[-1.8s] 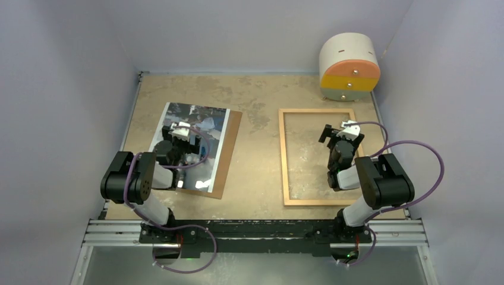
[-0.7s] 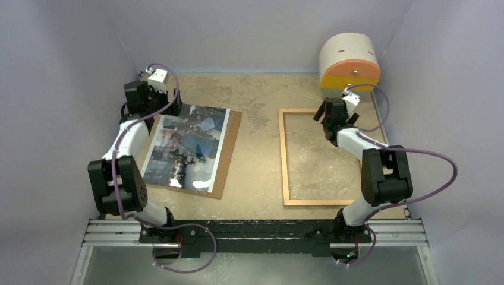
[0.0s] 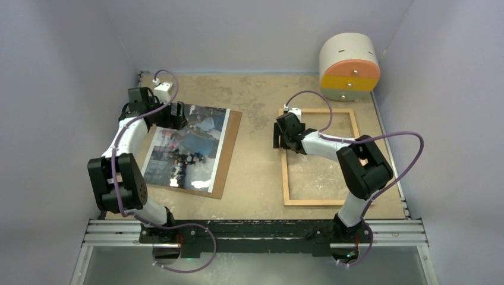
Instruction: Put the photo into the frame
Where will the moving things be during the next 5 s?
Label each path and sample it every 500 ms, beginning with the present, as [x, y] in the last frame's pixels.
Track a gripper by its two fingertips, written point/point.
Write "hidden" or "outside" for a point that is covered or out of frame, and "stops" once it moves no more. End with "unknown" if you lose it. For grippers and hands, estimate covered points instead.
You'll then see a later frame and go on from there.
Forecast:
wooden picture frame: [322, 155] [318, 154] [294, 146] [259, 133] [240, 126] [235, 124] [248, 124] [259, 123] [270, 122] [292, 121] [280, 118]
robot's left gripper: [167, 119]/[187, 123] [167, 124]/[187, 128] [168, 129]/[188, 132] [167, 124]/[187, 127] [166, 117]/[186, 121] [172, 109]/[192, 114] [210, 88]/[228, 101] [239, 99]/[254, 113] [245, 91]/[261, 105] [241, 94]/[258, 107] [215, 92]/[234, 102]
robot's right gripper: [278, 143]/[294, 143] [281, 144]/[284, 144] [251, 133]/[255, 133] [219, 105]/[223, 106] [212, 97]/[214, 99] [214, 92]/[215, 95] [236, 90]/[237, 93] [251, 88]/[253, 96] [253, 82]/[258, 88] [271, 87]/[276, 89] [265, 83]/[269, 87]

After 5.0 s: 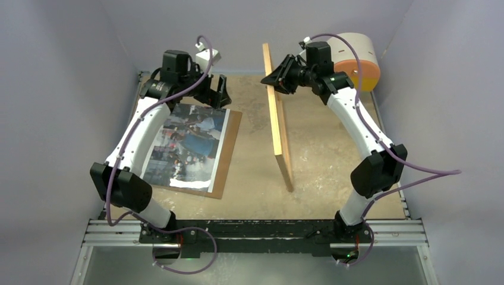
wooden picture frame: [279, 118] [251, 122] [273, 127] [277, 137] [277, 142] [269, 145] [265, 148] [264, 150] [271, 149] stops
robot's left gripper: [212, 90]/[231, 100] [203, 97]/[222, 109] [200, 105]/[219, 117] [199, 108]/[219, 120] [196, 119]/[215, 132] [192, 125]/[210, 139] [196, 132]/[212, 147] [207, 133]/[221, 149] [215, 133]/[227, 151] [207, 119]/[222, 134] [127, 101]/[151, 107]
robot's right gripper: [262, 81]/[266, 85] [245, 83]/[246, 87] [274, 88]/[278, 98] [291, 111]/[299, 118] [300, 125]/[307, 128] [295, 133]/[302, 137] [296, 139]/[304, 141] [298, 138]/[307, 140] [308, 138]/[316, 141] [296, 113]/[317, 119] [209, 111]/[230, 111]

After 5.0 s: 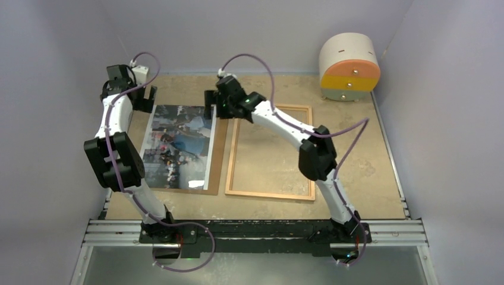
wooden picture frame: [272, 149] [273, 149] [274, 150] [277, 149] [280, 148] stops
robot's left gripper: [125, 103]/[150, 109] [107, 115]/[132, 120] [107, 122]/[131, 126] [121, 121]/[143, 126] [134, 123]/[157, 127] [117, 116]/[141, 119] [119, 122]/[142, 126] [127, 122]/[150, 127] [130, 121]/[153, 127] [137, 118]/[158, 125] [139, 118]/[159, 126]
robot's right gripper: [207, 115]/[228, 114] [208, 135]/[227, 135] [213, 138]/[231, 138] [213, 135]/[232, 138] [221, 126]/[240, 130] [219, 128]/[238, 131] [218, 128]/[236, 133] [223, 122]/[238, 130] [223, 117]/[235, 127] stops

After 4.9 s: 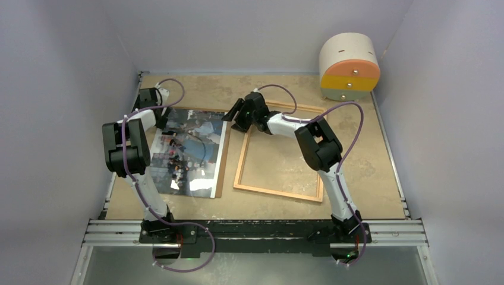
clear plastic sheet: [187, 150] [187, 150] [187, 150] [187, 150] [187, 150] [187, 150] [188, 149] [194, 146] [237, 145] [259, 147] [263, 148]
robot's left gripper: [138, 118]/[159, 126] [139, 118]/[159, 126] [141, 119]/[159, 126] [144, 119]/[159, 126] [144, 119]/[159, 126] [145, 120]/[159, 126] [146, 120]/[159, 126] [139, 118]/[159, 127] [158, 112]/[177, 124] [197, 118]/[210, 134] [196, 117]/[209, 133]
robot's right gripper: [223, 119]/[232, 126] [226, 117]/[237, 124] [225, 115]/[237, 121] [222, 114]/[232, 120] [222, 114]/[231, 120] [219, 115]/[228, 120] [215, 119]/[219, 121] [219, 119]/[219, 119] [274, 105]/[274, 105] [285, 126]/[291, 128] [286, 109]/[304, 118]

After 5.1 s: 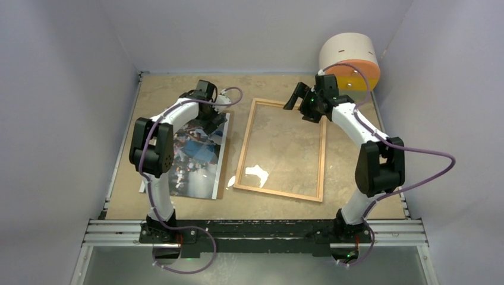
printed photo: [187, 152] [187, 152] [187, 152] [187, 152] [187, 152] [187, 152] [187, 152] [187, 152] [177, 153] stops
brown backing board: [192, 150] [192, 150] [192, 150] [192, 150] [192, 150] [192, 150] [192, 150] [192, 150] [182, 152] stops
clear plastic sheet: [263, 148] [262, 149] [262, 149] [263, 149] [263, 147] [263, 142] [273, 145] [278, 147] stops
robot's left gripper: [195, 116]/[209, 132] [183, 113]/[199, 127] [189, 119]/[204, 134] [190, 119]/[205, 134] [191, 119]/[206, 134] [193, 115]/[207, 131] [225, 110]/[237, 127] [223, 122]/[234, 141] [208, 120]/[219, 138] [234, 110]/[246, 127] [240, 123]/[251, 137]
robot's right gripper: [285, 108]/[302, 118] [275, 151]/[289, 160] [266, 158]/[277, 168] [261, 157]/[267, 166] [253, 147]/[256, 153] [264, 126]/[264, 126] [295, 140]/[295, 140] [303, 143]/[303, 143] [302, 144]/[302, 144] [304, 142]/[304, 142] [303, 146]/[303, 146]

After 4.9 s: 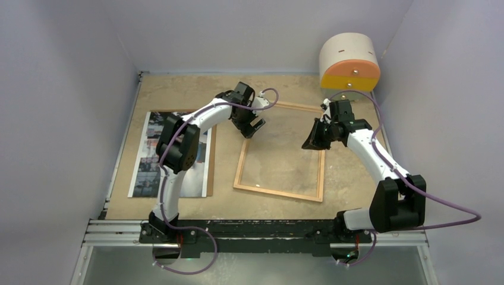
wooden picture frame: [283, 148] [277, 148] [271, 148] stops
clear plastic sheet: [280, 147] [276, 148] [268, 146] [262, 140] [258, 134] [258, 135] [264, 142] [267, 146] stops
robot's left gripper: [239, 122]/[251, 137] [235, 127]/[244, 141] [224, 116]/[237, 131] [197, 108]/[214, 120] [196, 116]/[212, 127] [183, 110]/[202, 118] [196, 121]/[213, 130] [202, 121]/[218, 132] [203, 123]/[219, 134] [207, 128]/[222, 139] [208, 127]/[223, 139]
robot's right gripper: [303, 146]/[303, 146] [298, 149]/[298, 149] [289, 148]/[289, 148] [280, 125]/[280, 125] [274, 117]/[274, 117] [274, 112]/[274, 112] [286, 143]/[286, 143] [290, 142]/[290, 142] [292, 144]/[292, 144] [291, 148]/[291, 148] [292, 149]/[292, 149]

